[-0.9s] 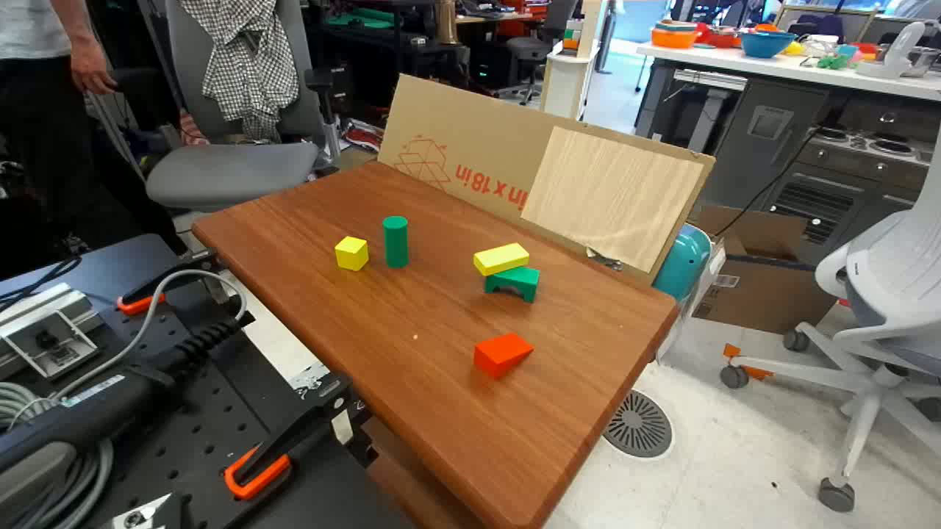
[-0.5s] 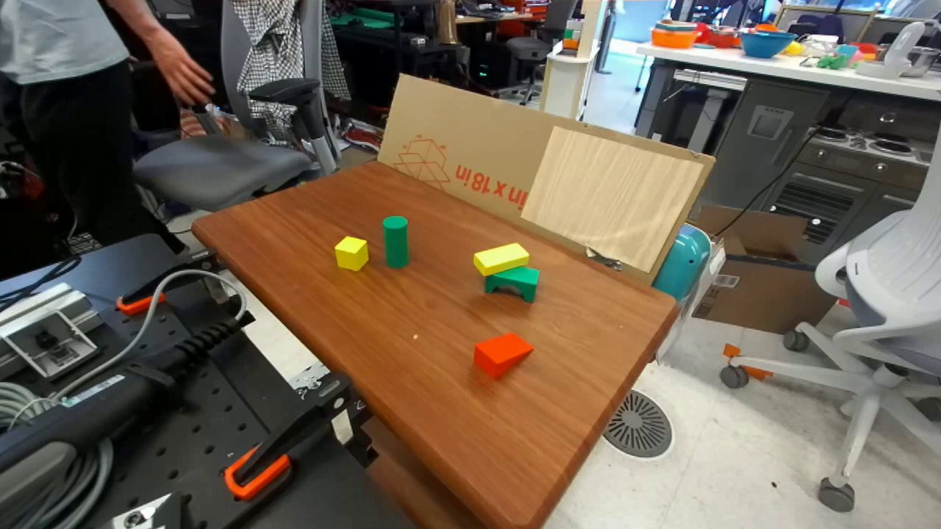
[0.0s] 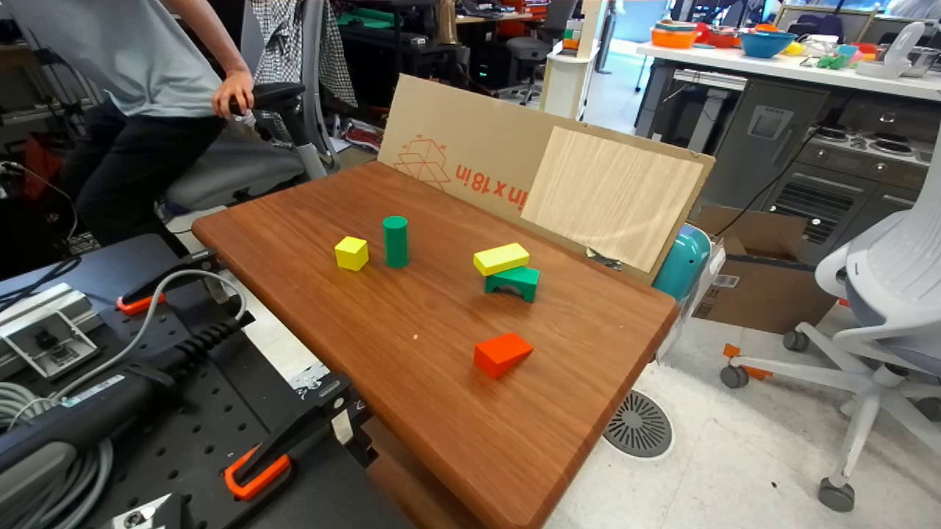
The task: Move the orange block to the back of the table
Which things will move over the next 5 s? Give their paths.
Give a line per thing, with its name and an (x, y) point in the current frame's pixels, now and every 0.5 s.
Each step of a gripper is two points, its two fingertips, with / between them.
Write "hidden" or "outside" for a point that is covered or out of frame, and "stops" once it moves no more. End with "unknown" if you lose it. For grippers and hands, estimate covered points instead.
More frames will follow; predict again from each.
gripper: outside outside/(221, 5) (341, 191)/(323, 169) (361, 295)/(355, 256) (394, 322)/(391, 277) (428, 370)/(425, 318) (462, 344)/(450, 297) (465, 368)/(441, 320) (513, 389)/(470, 341) (536, 360)/(484, 320) (515, 383)/(468, 340)

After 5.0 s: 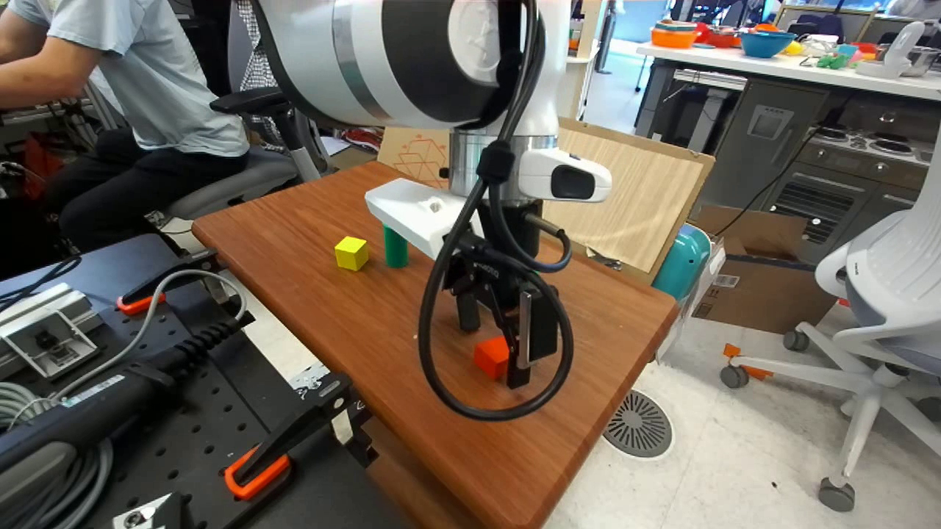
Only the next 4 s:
orange wedge block: (501, 354) (503, 322) (505, 289) (497, 257) (473, 226) (456, 225) (462, 244) stops
gripper: (515, 383)/(468, 340) (511, 401)/(481, 368) (523, 359)/(501, 341) (506, 263)/(484, 253) (482, 201)/(461, 197) (461, 252)/(442, 248) (479, 263)/(452, 258) (500, 206)/(452, 199) (463, 177)/(415, 157)

